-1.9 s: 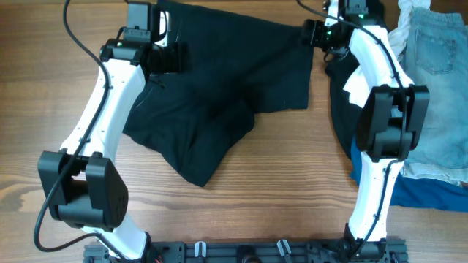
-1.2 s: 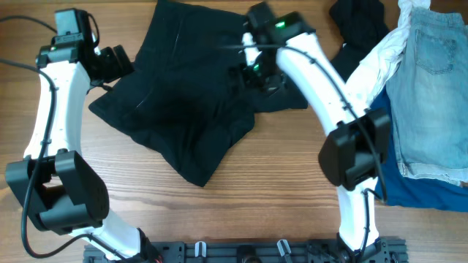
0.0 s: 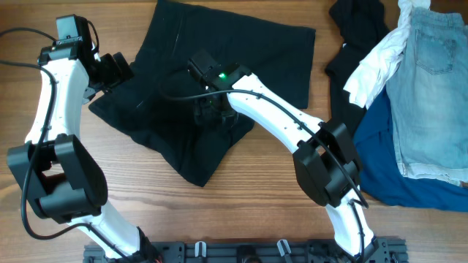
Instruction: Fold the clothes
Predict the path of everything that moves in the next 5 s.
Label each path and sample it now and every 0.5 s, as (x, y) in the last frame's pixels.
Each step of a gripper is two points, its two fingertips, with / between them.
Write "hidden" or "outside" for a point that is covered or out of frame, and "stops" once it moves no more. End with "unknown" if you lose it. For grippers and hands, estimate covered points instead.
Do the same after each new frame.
black shorts: (207, 85) (207, 85) (207, 85) (209, 87) (219, 99) (219, 99) (219, 99) (215, 100) (206, 103) (195, 105) (195, 105)
robot's left gripper: (97, 91)/(128, 74) (97, 92)/(128, 75) (97, 92)/(128, 76) (97, 92)/(128, 76) (97, 93)/(128, 77) (102, 92)/(134, 78) (116, 125)/(147, 115) (121, 137)/(144, 128) (127, 130)/(127, 129) (115, 138)/(127, 115) (115, 135)/(132, 109)
robot's right gripper: (205, 113)/(232, 107) (204, 117)/(232, 107) (217, 102)/(248, 91) (254, 115)/(255, 115) (277, 144)/(299, 140) (251, 99)/(285, 94) (266, 80)/(301, 76) (262, 78)/(298, 73) (259, 77)/(294, 72) (258, 91)/(289, 88) (259, 103)/(290, 102)

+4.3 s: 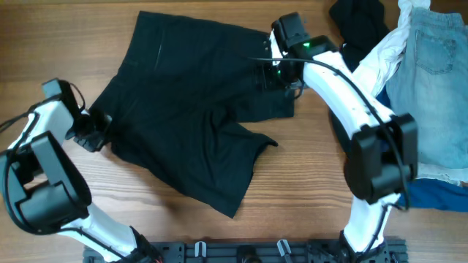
black shorts: (195, 105) (195, 105) (195, 105) (195, 105) (204, 100) (205, 100) (205, 100) (205, 100) (213, 100) (221, 99) (225, 99)
robot's left gripper: (116, 137)/(117, 136) (116, 137)/(131, 110) (105, 119)/(126, 94) (96, 102)/(126, 82) (108, 109)/(137, 89) (113, 116)/(141, 97) (115, 123)/(144, 104) (120, 128)/(146, 111) (120, 128)/(145, 112) (113, 150)/(143, 130) (127, 159)/(143, 129)
robot's right gripper: (258, 83)/(291, 79) (259, 101)/(290, 99) (261, 96)/(290, 96) (269, 70)/(297, 72) (274, 55)/(304, 55) (277, 89)/(312, 90) (271, 129)/(301, 130) (285, 128)/(285, 129) (307, 110)/(332, 113) (310, 106)/(348, 115) (279, 149)/(309, 161)

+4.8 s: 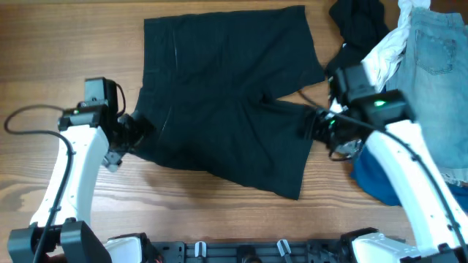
black shorts: (225, 99) (225, 99) (225, 99) (225, 99) (225, 98) (224, 96) (218, 95) (231, 112) (226, 105) (222, 98) (218, 94)
robot's left gripper: (122, 157)/(147, 131) (130, 160)/(141, 128) (135, 140)/(135, 140) (136, 139)/(136, 139) (136, 139)/(136, 139) (141, 151)/(141, 151) (135, 150)/(135, 150) (129, 156)/(129, 156) (120, 136)/(120, 135) (121, 90)/(121, 89) (116, 102)/(128, 76)
robot's right gripper: (294, 135)/(328, 149) (276, 160)/(305, 170) (280, 162)/(305, 170) (279, 184)/(304, 191) (281, 186)/(291, 189) (298, 162)/(298, 162) (322, 130)/(322, 130) (345, 122)/(345, 122) (305, 56)/(306, 56) (295, 39)/(296, 39) (285, 40)/(308, 41)

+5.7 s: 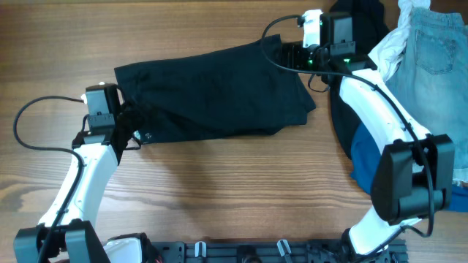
black shorts: (217, 94) (217, 94) (217, 94) (220, 93) (223, 92) (208, 99) (198, 96) (202, 96) (224, 97) (232, 96) (231, 96)
robot's left gripper: (122, 123)/(148, 103) (115, 118)/(145, 105) (116, 114)/(146, 106) (131, 113)/(150, 109) (155, 109)/(155, 109) (129, 99)/(129, 99) (119, 80)/(119, 80) (160, 79)/(161, 79) (208, 81)/(208, 81) (212, 83)/(242, 83) (210, 92)/(240, 92)
robot's right gripper: (277, 52)/(309, 45) (268, 75)/(295, 68) (267, 76)/(295, 68) (267, 75)/(294, 68) (268, 76)/(295, 70) (280, 63)/(285, 62) (265, 84)/(266, 84) (256, 96)/(256, 96) (257, 95)/(257, 95) (258, 93)/(258, 93) (287, 56)/(309, 56)

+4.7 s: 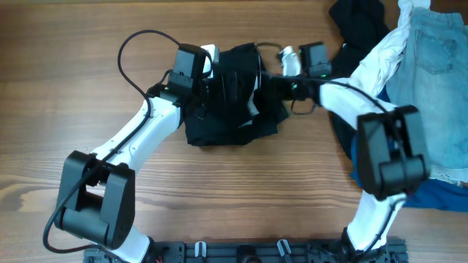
black shorts: (232, 96) (230, 96) (229, 97) (229, 96) (223, 83) (127, 49) (94, 41) (86, 42) (89, 42) (92, 43) (95, 43)
robot's left gripper: (212, 84)/(242, 83) (215, 104)/(244, 114) (224, 121)/(244, 146) (226, 125)/(235, 138) (227, 108)/(228, 109) (141, 58)/(143, 57) (111, 55)/(112, 54) (117, 48)/(119, 46) (92, 43)/(116, 22) (69, 11)/outside (80, 35)/(116, 15)
robot's right gripper: (269, 81)/(272, 81) (290, 59)/(315, 60) (290, 62)/(316, 63) (290, 62)/(316, 63) (290, 62)/(316, 63) (291, 62)/(317, 63) (291, 64)/(318, 66) (291, 65)/(318, 68) (291, 64)/(317, 67) (299, 37)/(335, 27) (314, 41)/(360, 19)

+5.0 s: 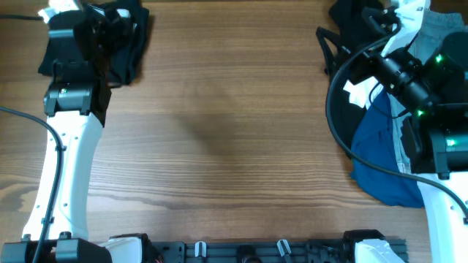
robot's left gripper: (80, 35)/(116, 15) (89, 63)/(125, 45) (89, 64)/(125, 45) (89, 64)/(125, 45) (89, 64)/(125, 45) (89, 64)/(125, 45) (93, 82)/(129, 64) (88, 124)/(123, 106) (102, 145)/(135, 133) stops
robot's right gripper: (314, 41)/(360, 19) (321, 50)/(368, 37) (334, 108)/(382, 99) (323, 137)/(365, 128) (319, 141)/(359, 133) stops

